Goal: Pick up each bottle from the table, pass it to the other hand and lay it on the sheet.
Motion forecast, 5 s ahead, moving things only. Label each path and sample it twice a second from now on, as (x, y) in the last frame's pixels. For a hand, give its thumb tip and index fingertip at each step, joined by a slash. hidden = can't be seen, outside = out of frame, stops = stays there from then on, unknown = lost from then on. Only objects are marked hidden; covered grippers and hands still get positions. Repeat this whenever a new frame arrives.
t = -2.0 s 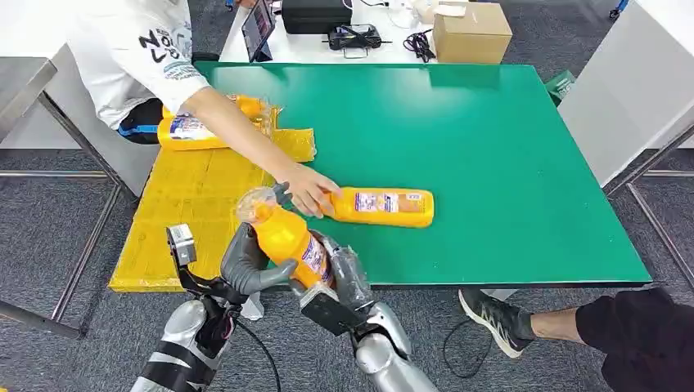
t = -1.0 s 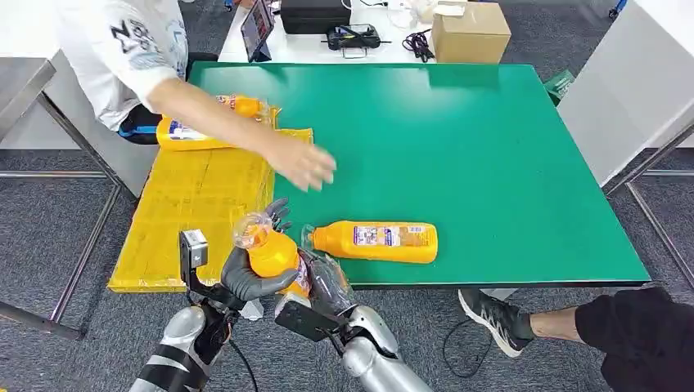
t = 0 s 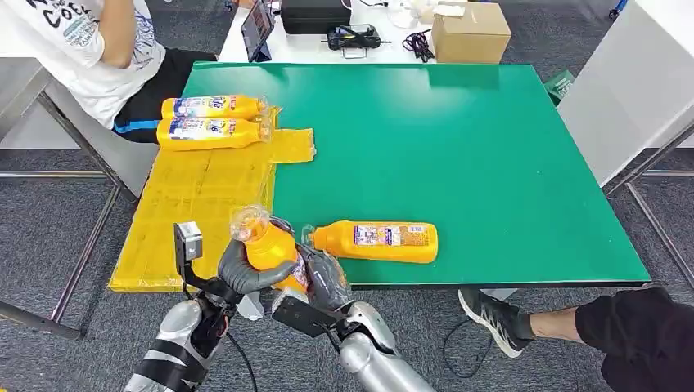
orange detergent bottle: (272, 252) (248, 226) (197, 199) (179, 166) (197, 184) (204, 198) (198, 206) (195, 215) (197, 228) (198, 236) (199, 237)
left robot hand: (295, 263)/(291, 226) (267, 222)/(258, 192) (219, 182)/(200, 158) (232, 180)/(227, 138) (241, 201)/(245, 164) (241, 216)/(253, 182) (232, 226)/(247, 194) (227, 238)/(243, 204) (235, 256)/(253, 215) (250, 260)/(261, 207) (255, 229)/(242, 172)
right robot hand: (282, 290)/(296, 245) (275, 276)/(303, 206) (308, 228)/(346, 161) (348, 215)/(374, 122) (322, 225)/(341, 128) (305, 235)/(317, 135) (296, 245)/(303, 146) (286, 251)/(290, 156) (280, 252)/(282, 159) (277, 253)/(278, 164) (274, 255)/(276, 169)
human hand: outside (179, 93)/(172, 109) (179, 94)/(171, 110) (179, 95)/(171, 112) (179, 95)/(171, 112) (179, 94)/(171, 112) (180, 93)/(171, 112) (180, 93)/(171, 111) outside outside (134, 128)/(130, 146)

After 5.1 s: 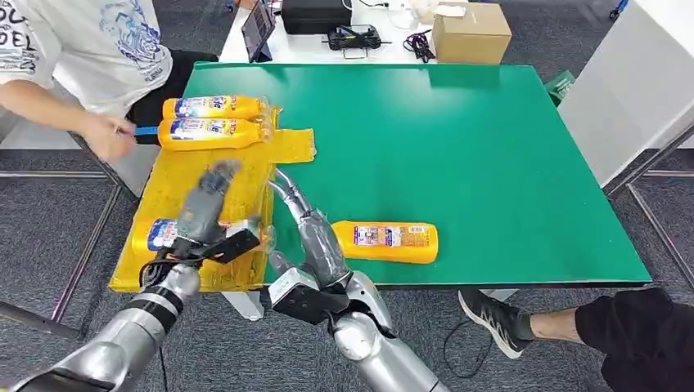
orange detergent bottle: (200, 237) (202, 238) (204, 168) (206, 161) stops
orange detergent bottle: (373, 241) (373, 241) (373, 241) (373, 241) (374, 237) (376, 232) (380, 229) (380, 232) (379, 232) (384, 220) (429, 175)
left robot hand: (256, 221)/(237, 164) (179, 168)/(117, 133) (184, 171)/(114, 146) (200, 218)/(136, 186) (214, 226)/(156, 189) (226, 228)/(170, 187) (231, 226)/(178, 187) (236, 225)/(184, 187) (243, 224)/(193, 186) (247, 226)/(199, 188) (258, 232)/(219, 190)
right robot hand: (273, 256)/(275, 170) (273, 258)/(284, 174) (298, 249)/(316, 171) (361, 223)/(395, 171) (371, 241)/(392, 185) (382, 257)/(388, 196) (404, 252)/(396, 195) (407, 259)/(394, 204) (406, 260)/(391, 209) (404, 248)/(401, 203) (420, 216)/(455, 177)
human hand: (134, 128)/(130, 146) (147, 236)/(141, 260) (171, 148)/(162, 165) (142, 140)/(137, 168) (156, 125)/(151, 150) (166, 114)/(160, 137) stops

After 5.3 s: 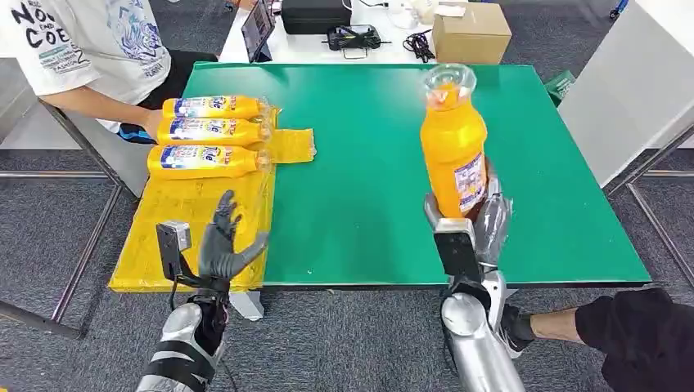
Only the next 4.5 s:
orange detergent bottle: (455, 148) (365, 211) (315, 239) (273, 263) (272, 265) (274, 266) (253, 242) (226, 212) (199, 181) (209, 205)
left robot hand: (265, 235)/(231, 192) (288, 266)/(280, 198) (294, 275)/(288, 204) (298, 283)/(293, 209) (292, 281)/(296, 230) (293, 281)/(293, 235) (275, 256)/(271, 210) (251, 224)/(245, 179) (227, 193)/(219, 148) (235, 222)/(243, 185)
right robot hand: (429, 197)/(487, 161) (362, 261)/(399, 217) (321, 288)/(345, 236) (287, 310)/(300, 253) (285, 311)/(297, 253) (284, 312)/(295, 249) (316, 289)/(329, 219) (355, 261)/(372, 182) (394, 232)/(415, 145) (393, 225)/(406, 138)

